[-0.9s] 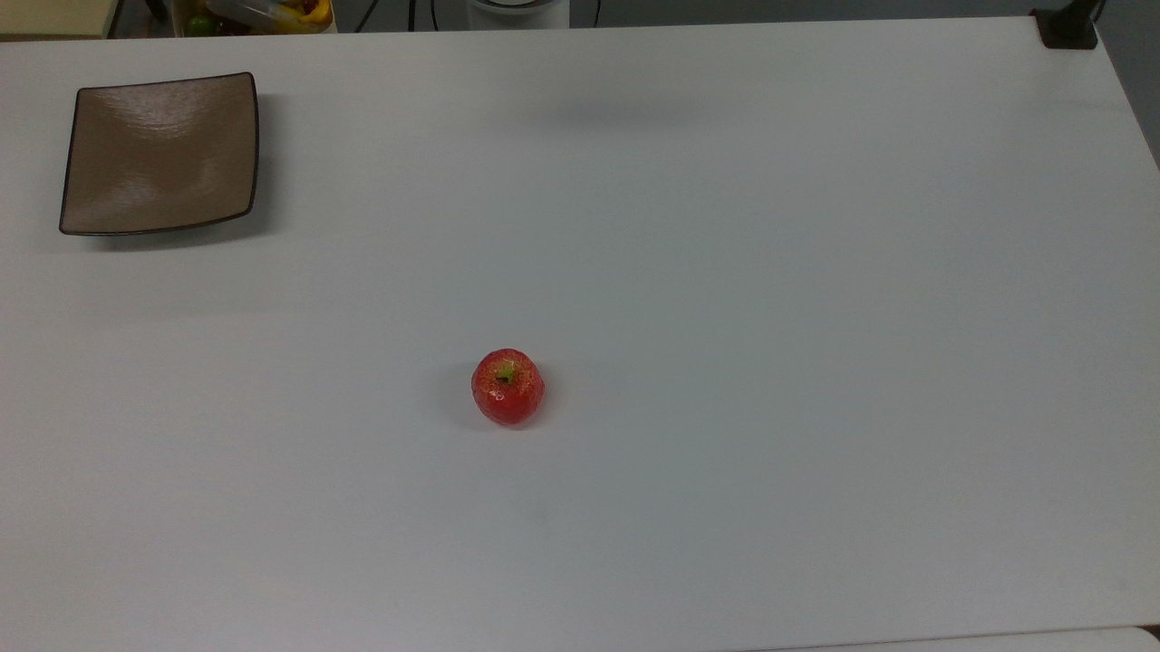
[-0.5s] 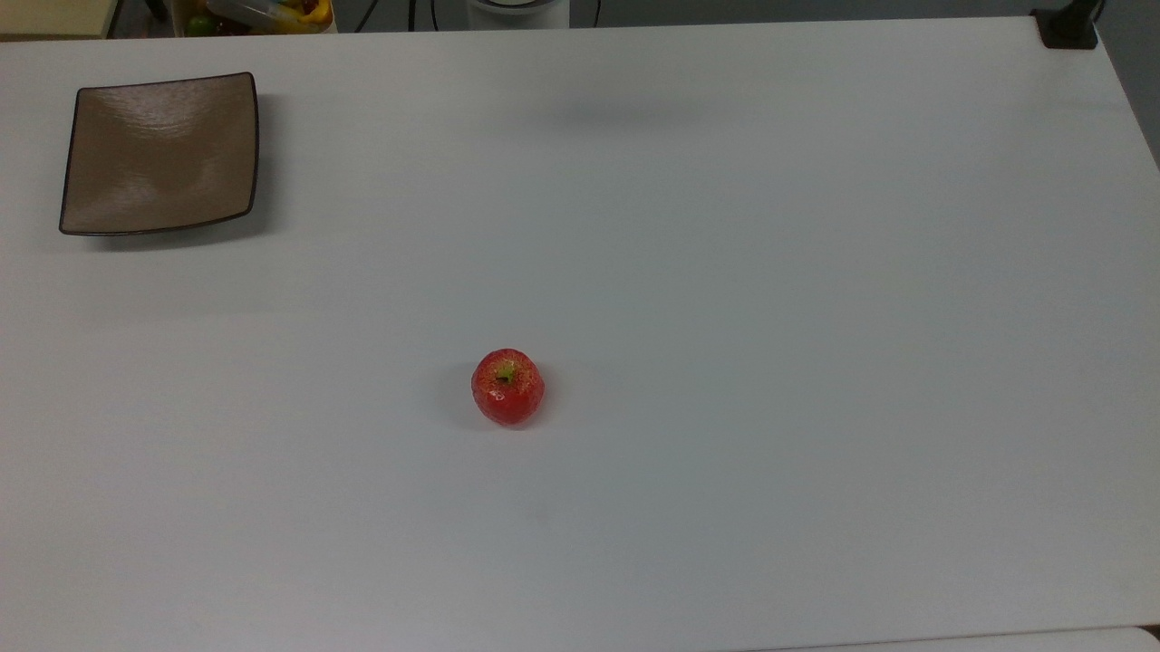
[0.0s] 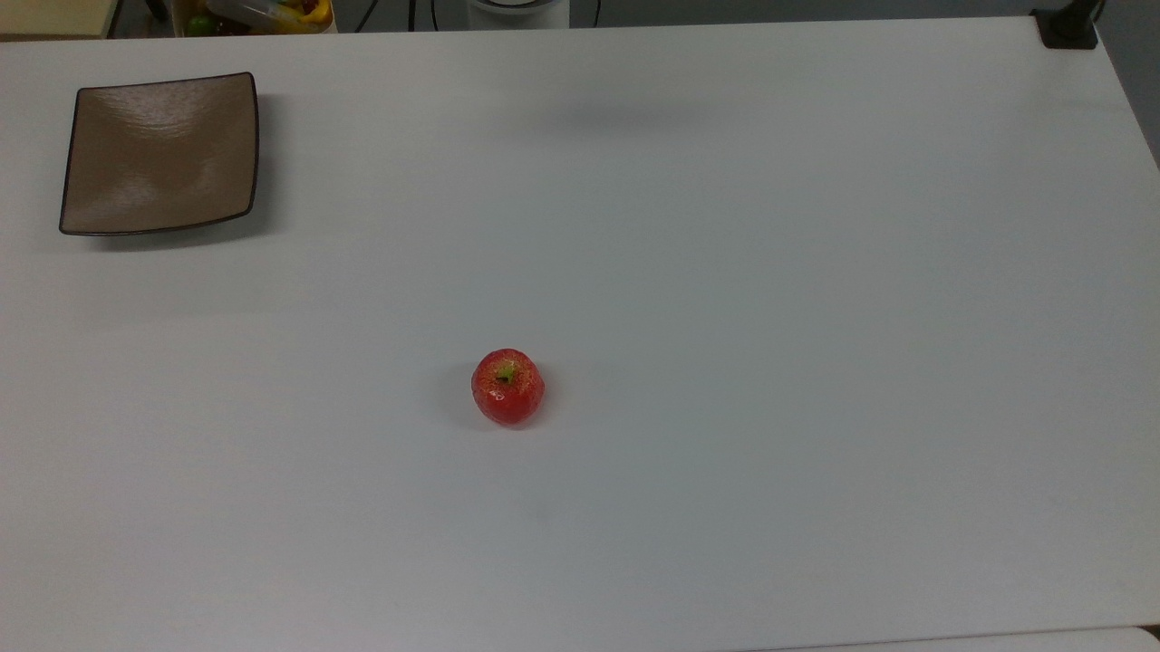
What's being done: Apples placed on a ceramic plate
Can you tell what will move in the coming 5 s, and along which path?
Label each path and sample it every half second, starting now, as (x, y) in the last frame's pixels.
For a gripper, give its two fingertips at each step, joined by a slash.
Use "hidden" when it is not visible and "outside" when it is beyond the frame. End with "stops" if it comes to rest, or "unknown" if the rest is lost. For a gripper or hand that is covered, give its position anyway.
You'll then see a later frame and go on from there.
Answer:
red apple: (507, 388) (507, 388) (507, 388) (507, 388) (507, 388) (507, 388) (509, 389) (508, 390) (502, 371) (479, 226) (428, 106)
gripper: outside (465, 67)/(569, 50) (455, 226)/(558, 213) (464, 331)/(559, 320) (471, 377)/(559, 366) (469, 393)/(552, 382) (476, 402)/(541, 392) (477, 403)/(540, 393) (467, 387)/(537, 378) (437, 241)/(519, 234) (389, 126)/(474, 122)

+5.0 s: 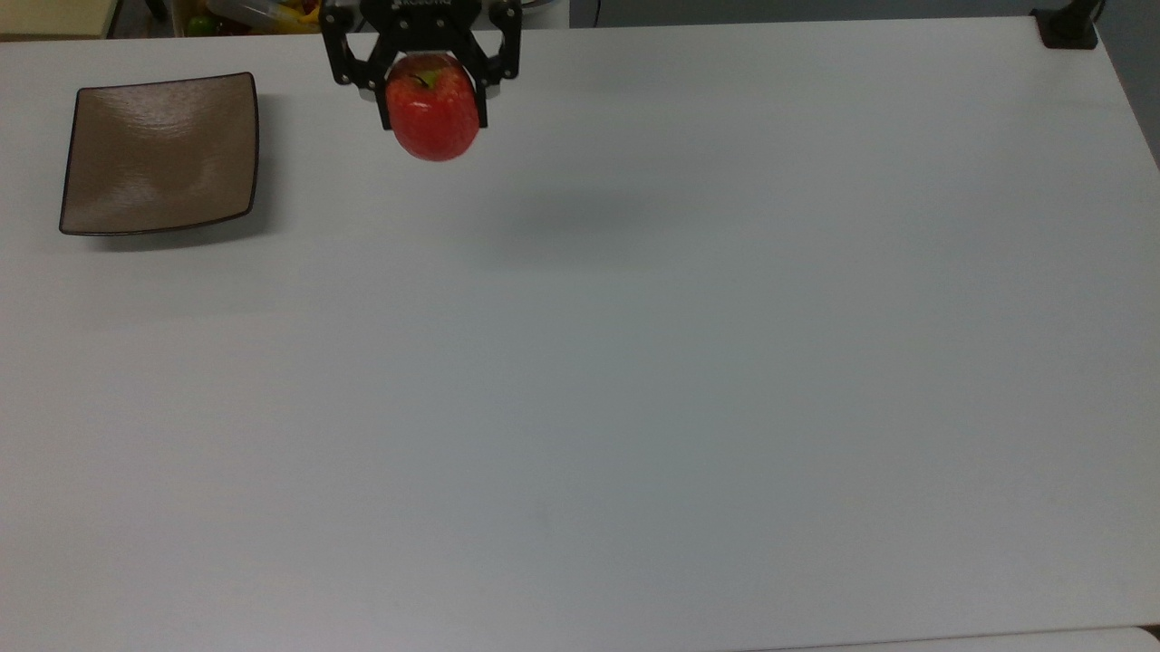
red apple: (431, 107) (302, 79) (218, 78) (180, 105) (166, 137) (168, 156) stops
gripper: (390, 127)/(475, 124) (264, 92)/(346, 87) (183, 85)/(257, 76) (148, 125)/(214, 120) (140, 151)/(203, 146) (143, 166)/(205, 162) (136, 165)/(214, 160) (120, 157)/(201, 156) (95, 66)/(189, 69) outside outside

